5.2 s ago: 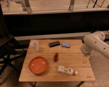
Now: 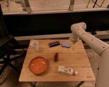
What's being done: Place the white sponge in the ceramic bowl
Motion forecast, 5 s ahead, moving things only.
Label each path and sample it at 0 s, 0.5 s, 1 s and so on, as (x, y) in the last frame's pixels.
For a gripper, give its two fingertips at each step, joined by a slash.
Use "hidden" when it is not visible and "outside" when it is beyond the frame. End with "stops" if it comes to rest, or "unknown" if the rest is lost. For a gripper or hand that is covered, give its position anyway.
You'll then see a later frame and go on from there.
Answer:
robot's right gripper: (72, 51)/(69, 42) (71, 50)/(68, 42) (70, 51)/(67, 43) (69, 51)/(67, 43) (68, 52)/(66, 44) (67, 52)/(65, 45) (67, 52)/(65, 45) (68, 53)/(65, 45) (67, 53)/(65, 46) (67, 54)/(65, 46) (67, 54)/(65, 47)

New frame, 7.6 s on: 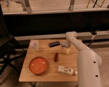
robot's right gripper: (67, 55)/(65, 47) (67, 55)/(65, 47) (67, 55)/(65, 47) (67, 55)/(65, 47) (67, 55)/(65, 47) (67, 52)/(65, 45) (66, 50)/(64, 43) (66, 50)/(64, 43) (70, 50)/(68, 42) (70, 51)/(68, 43) (69, 51)/(68, 43)

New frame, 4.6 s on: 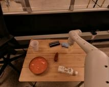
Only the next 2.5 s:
robot's right gripper: (70, 51)/(68, 43) (69, 51)/(68, 43) (68, 52)/(68, 43) (67, 52)/(69, 43) (65, 51)/(67, 43) (64, 49)/(67, 42)

